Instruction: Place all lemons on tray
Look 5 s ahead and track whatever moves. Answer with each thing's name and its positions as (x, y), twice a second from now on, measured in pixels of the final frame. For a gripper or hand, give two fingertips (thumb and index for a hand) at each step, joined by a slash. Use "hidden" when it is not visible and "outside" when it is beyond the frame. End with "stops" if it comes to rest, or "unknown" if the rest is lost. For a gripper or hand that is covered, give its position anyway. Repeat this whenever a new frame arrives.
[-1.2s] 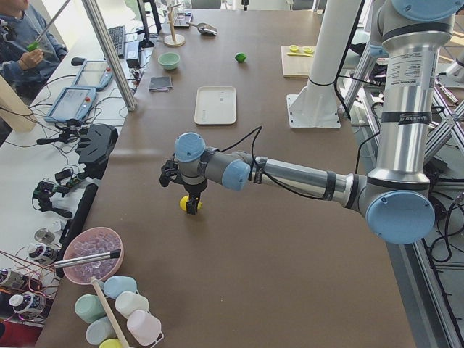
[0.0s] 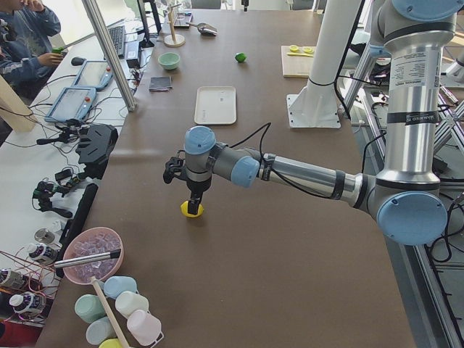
green lime: (241, 57) (241, 57) (241, 57) (241, 57) (241, 57) (241, 57) (241, 57) (241, 57) (241, 57) (237, 60) (232, 70)
left gripper: (193, 214)/(195, 205) (194, 214)/(195, 206) (194, 214)/(196, 205) (193, 213)/(195, 204) (189, 209)/(191, 201) (180, 205)/(184, 196) (178, 206)/(181, 197) (176, 205)/(180, 196) (175, 203)/(179, 195) (174, 208)/(177, 199) (177, 214)/(180, 205)
right gripper: (246, 11)/(246, 9) (244, 11)/(244, 9) (243, 12)/(243, 10) (243, 12)/(243, 10) (240, 14)/(240, 12) (233, 21)/(233, 18) (228, 39)/(228, 35) (233, 49)/(233, 45) (240, 58)/(240, 53) (238, 63)/(238, 58) (233, 73)/(233, 68)
hand on the left: (59, 54)/(63, 57) (59, 50)/(63, 53) (63, 48)/(67, 52) (73, 52)/(80, 56) (78, 54)/(87, 59) stops
hand on the right: (30, 5)/(25, 1) (35, 8)/(32, 2) (47, 14)/(47, 7) (72, 24)/(76, 20) (87, 30)/(94, 28) (87, 30)/(94, 28) (87, 30)/(94, 28) (87, 30)/(94, 28) (87, 30)/(94, 28) (89, 26)/(95, 24) (99, 26)/(105, 25)

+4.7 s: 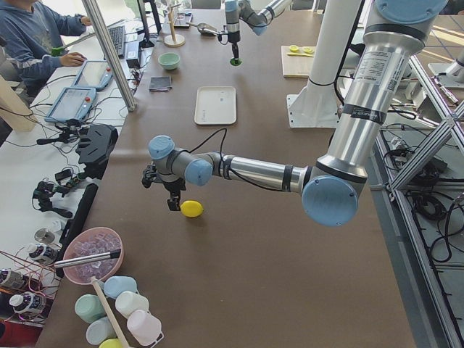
yellow lemon: (191, 209) (191, 209) (192, 210) (192, 210) (193, 188) (195, 140) (201, 129) (207, 119) (212, 108) stops
green lime: (236, 62) (230, 75) (228, 86) (228, 92) (226, 93) (223, 95) hidden hidden hidden hidden (224, 95)
left gripper: (174, 210)/(177, 202) (179, 216)/(181, 207) (181, 219)/(184, 209) (183, 218)/(186, 208) (185, 195)/(188, 186) (189, 147)/(191, 139) (195, 138)/(197, 129) (202, 129)/(203, 120) (209, 120)/(209, 110) (199, 161)/(201, 152) (190, 202)/(192, 193)
right gripper: (236, 65)/(236, 59) (230, 79)/(230, 73) (229, 90)/(229, 84) (228, 95)/(228, 90) (227, 96)/(227, 90) (223, 97)/(223, 91) (221, 82)/(222, 77) (219, 68)/(220, 64) (218, 54)/(218, 50) (223, 37)/(223, 34) (229, 21)/(229, 18)
hand on the right: (90, 24)/(96, 22) (104, 27)/(111, 26) (106, 29)/(113, 29) stops

